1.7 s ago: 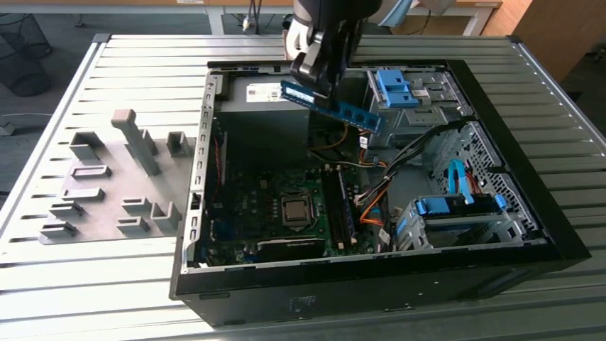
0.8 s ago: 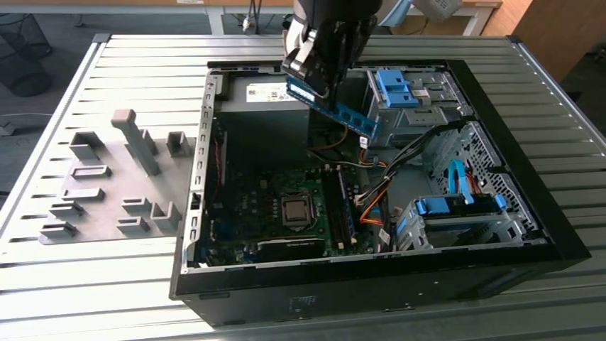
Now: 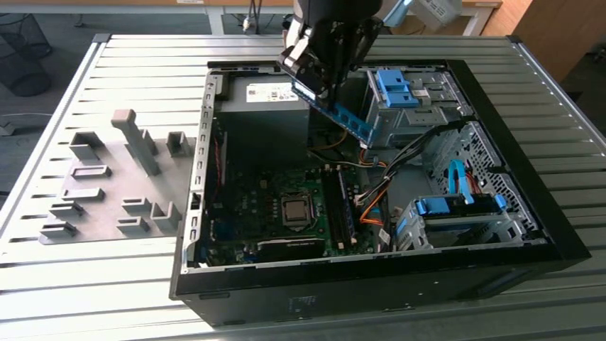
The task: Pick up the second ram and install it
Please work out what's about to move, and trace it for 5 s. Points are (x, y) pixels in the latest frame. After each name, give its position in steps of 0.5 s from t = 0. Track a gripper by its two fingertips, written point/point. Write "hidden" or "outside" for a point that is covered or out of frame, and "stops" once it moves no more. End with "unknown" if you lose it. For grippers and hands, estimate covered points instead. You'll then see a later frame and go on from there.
blue RAM stick: (332, 111) (333, 113) (333, 116) (333, 119) (333, 121) stops

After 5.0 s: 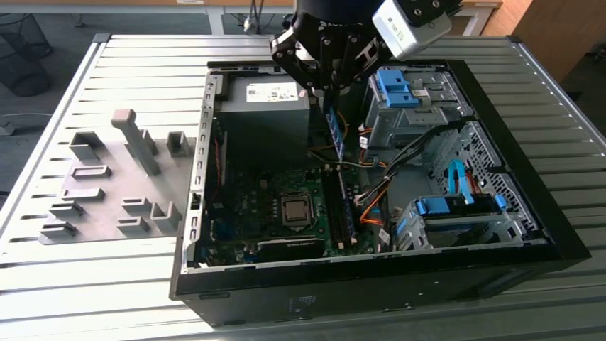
blue RAM stick: (334, 125) (335, 127) (335, 128) (335, 131) (335, 138) (334, 145) (334, 151) (333, 158) (334, 163) (335, 167) (336, 170)
gripper: (329, 116)/(326, 116) (330, 116)/(327, 116) (331, 116)/(328, 117) (331, 121)/(328, 121) (331, 128)/(328, 128) (331, 136)/(327, 136) (330, 141)/(327, 141) (329, 146)/(326, 146) (329, 151)/(326, 151) (330, 154)/(327, 154) (333, 156)/(330, 156)

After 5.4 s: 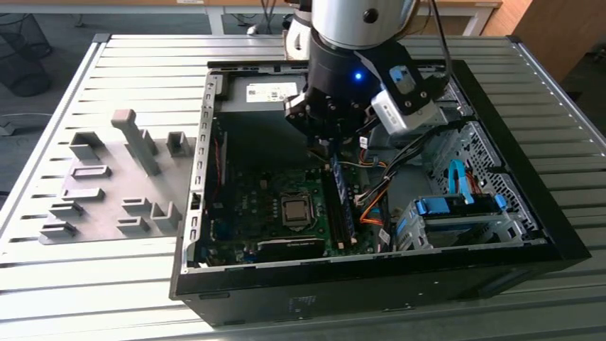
blue RAM stick: (337, 171) (336, 174) (336, 178) (335, 181) (334, 186) (332, 190) (332, 193) stops
gripper: (333, 158)/(330, 159) (331, 161)/(328, 161) (331, 164)/(328, 164) (332, 168)/(329, 168) (331, 171)/(329, 171) (331, 175)/(328, 175) (330, 178)/(327, 178) stops

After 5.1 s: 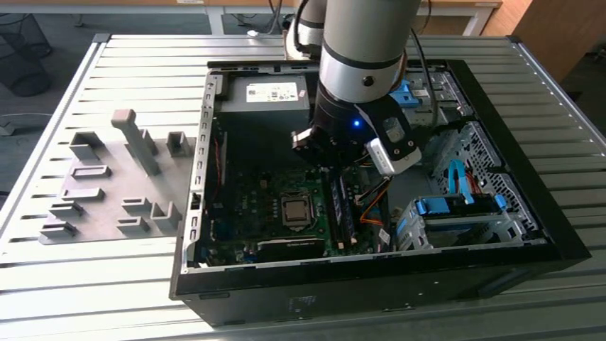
gripper: (333, 182)/(330, 182) (333, 185)/(331, 185) (332, 188)/(330, 188) (334, 189)/(331, 189) (334, 189)/(331, 189) (334, 191)/(331, 191) (334, 194)/(332, 194) (335, 195)/(332, 196) stops

